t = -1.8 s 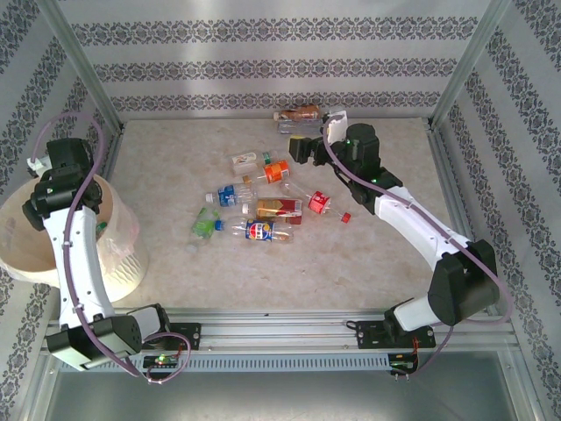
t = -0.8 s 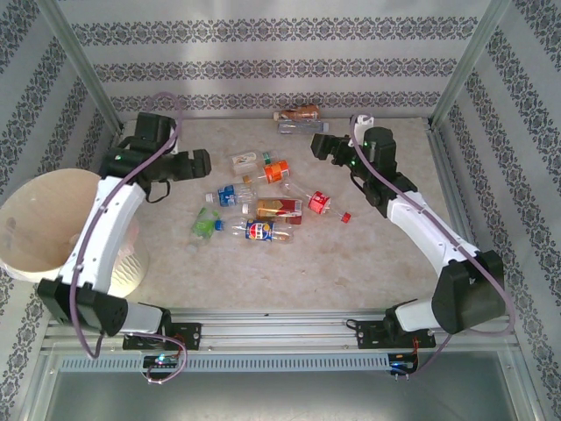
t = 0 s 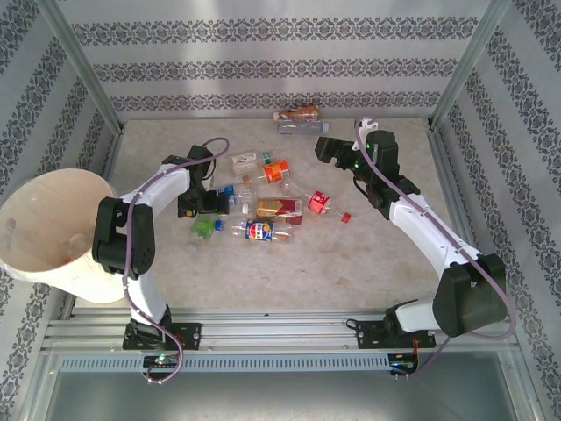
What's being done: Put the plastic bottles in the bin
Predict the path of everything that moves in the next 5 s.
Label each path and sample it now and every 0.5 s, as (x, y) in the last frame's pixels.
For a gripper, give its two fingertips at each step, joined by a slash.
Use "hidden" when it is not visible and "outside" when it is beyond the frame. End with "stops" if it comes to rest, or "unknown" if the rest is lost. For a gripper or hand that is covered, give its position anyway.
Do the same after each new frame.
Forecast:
green plastic bottle: (202, 228) (200, 229) (195, 223) (182, 204) (149, 181) (116, 158) hidden (89, 229) hidden hidden hidden
robot's left gripper: (194, 215)/(222, 214) (187, 219)/(211, 217) (187, 214)/(203, 212) (178, 186)/(194, 183) (160, 144)/(177, 141) (91, 126)/(113, 121) (37, 183)/(56, 171) (41, 221)/(65, 198) (62, 209)/(88, 182) (113, 174)/(146, 154) (196, 145)/(230, 143)
robot's right gripper: (321, 140)/(348, 144) (322, 140)/(349, 144) (323, 141)/(350, 144) (300, 154)/(327, 146) (294, 146)/(322, 136) (292, 147)/(319, 137) (291, 142)/(319, 133) (287, 137)/(315, 128) (289, 135)/(317, 128) (305, 134)/(332, 136) (311, 148)/(337, 153)

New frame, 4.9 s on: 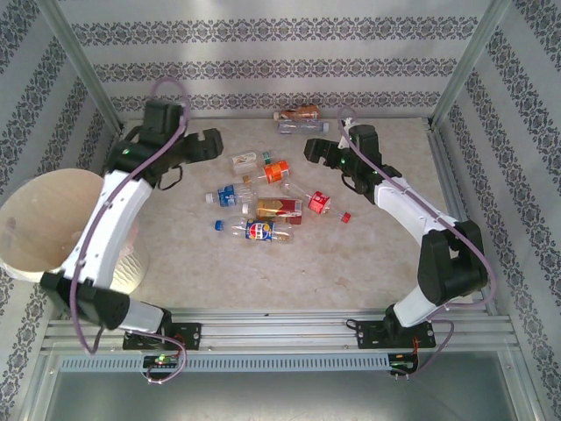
clear bottle with green neck band: (253, 161) (253, 161) (253, 161) (253, 159) (250, 155) (240, 144) (230, 133) (209, 121) (160, 118) (86, 143) (40, 183)
robot's left gripper: (180, 148)/(215, 142) (221, 144)/(249, 156) (225, 141)/(245, 160) (233, 152)/(249, 169) (235, 157)/(247, 168) (234, 155)/(245, 161) (224, 137)/(238, 140) (205, 142)/(221, 141) (159, 140)/(179, 137) (90, 156)/(113, 148) (37, 215)/(56, 199)
robot's right gripper: (310, 145)/(335, 150) (324, 150)/(351, 155) (328, 155)/(357, 159) (331, 155)/(360, 158) (332, 155)/(361, 158) (331, 155)/(360, 158) (313, 161)/(342, 159) (286, 168)/(311, 160) (255, 172)/(276, 152) (255, 168)/(276, 147) (253, 165)/(275, 145)

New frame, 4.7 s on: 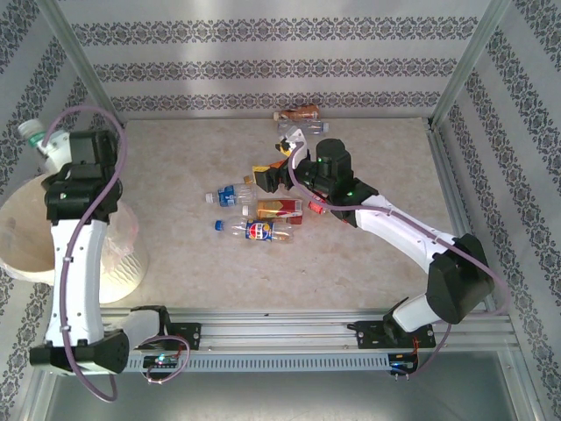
clear bottle with green neck band: (55, 155) (31, 202) hidden hidden (63, 253) stops
red-label cola bottle: (314, 201) (314, 201) (314, 201) (314, 201) (314, 201) (314, 201) (314, 200) (312, 199) (318, 200) (319, 173) (299, 152)
robot's left gripper: (56, 183)/(78, 171) (35, 234)/(55, 216) (30, 246)/(61, 215) (78, 205)/(109, 178) (142, 166)/(176, 150) (157, 153)/(189, 138) (173, 159)/(202, 145) (176, 154)/(205, 140) (183, 156)/(210, 142) (191, 153)/(217, 139) (222, 148)/(245, 139)
robot's right gripper: (254, 167)/(276, 147) (252, 161)/(274, 140) (252, 159)/(275, 138) (257, 159)/(282, 142) (296, 168)/(323, 163) (318, 206)/(342, 194) (322, 216)/(339, 201) (322, 217)/(334, 204) (328, 219)/(338, 207) (326, 192)/(340, 181) (300, 175)/(314, 169)

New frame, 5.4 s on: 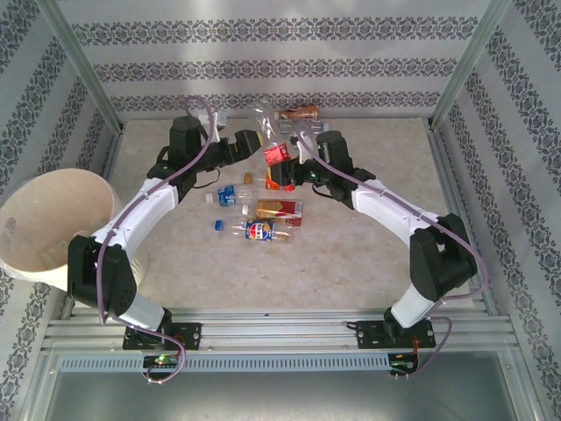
red-label cola bottle: (273, 143) (263, 144) (253, 145) (231, 141) (161, 135) (93, 139) (63, 189) (91, 206) stops
robot's left gripper: (244, 148)/(262, 140) (247, 128)/(265, 124) (250, 131)/(261, 127) (230, 126)/(243, 122) (150, 118)/(170, 113) (62, 124)/(88, 114) (24, 172)/(46, 158) (56, 199)/(84, 179) (57, 198)/(91, 172) (75, 167)/(105, 142) (70, 183)/(98, 154)
robot's right gripper: (269, 170)/(281, 165) (254, 170)/(265, 165) (252, 176)/(265, 168) (265, 165)/(285, 146) (309, 143)/(338, 138) (308, 145)/(337, 142) (303, 145)/(331, 144) (301, 144)/(328, 143) stops

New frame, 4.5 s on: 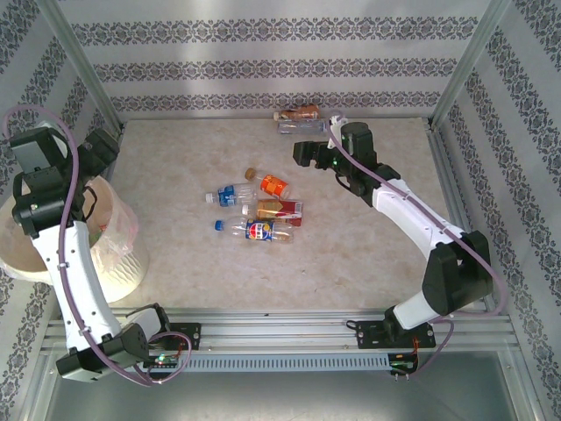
blue-label water bottle: (231, 196) (231, 196) (231, 196) (231, 196) (231, 196) (232, 195) (235, 189) (236, 186) (206, 166) (176, 147) (146, 127)
robot's left gripper: (75, 168)/(105, 142) (70, 183)/(98, 154) (108, 152)/(141, 130) (197, 148)/(227, 131) (208, 189)/(226, 164) (219, 201)/(232, 175) (226, 203)/(234, 179) (230, 193)/(235, 177) (218, 173)/(226, 158) (191, 148)/(204, 135) (131, 129)/(152, 118)
robot's right gripper: (298, 147)/(325, 146) (297, 145)/(325, 145) (297, 147)/(324, 147) (306, 158)/(334, 159) (315, 166)/(344, 166) (318, 167)/(347, 167) (318, 169)/(347, 168) (318, 169)/(348, 169) (317, 168)/(346, 167) (306, 164)/(335, 162) (303, 161)/(331, 159)

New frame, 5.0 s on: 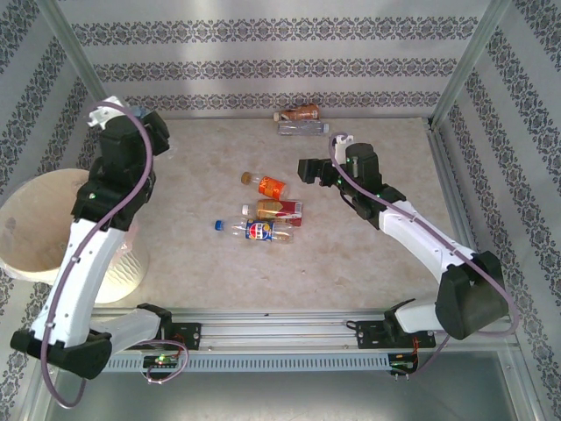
blue-label water bottle: (146, 127) hidden hidden hidden hidden hidden (77, 239) stops
robot's left gripper: (130, 129)/(151, 118) (55, 152)/(81, 138) (20, 198)/(42, 181) (26, 227)/(53, 202) (48, 221)/(79, 191) (66, 209)/(93, 178) (86, 185)/(105, 154) (161, 153)/(185, 133) (192, 144)/(216, 128) (211, 156)/(234, 140) (216, 163)/(238, 148)
robot's right gripper: (303, 161)/(330, 159) (296, 150)/(323, 149) (292, 142)/(318, 143) (290, 135)/(316, 136) (289, 137)/(315, 138) (289, 137)/(315, 138) (288, 138)/(314, 139) (303, 134)/(327, 141) (317, 108)/(336, 119) (317, 105)/(332, 121) (317, 104)/(329, 120)

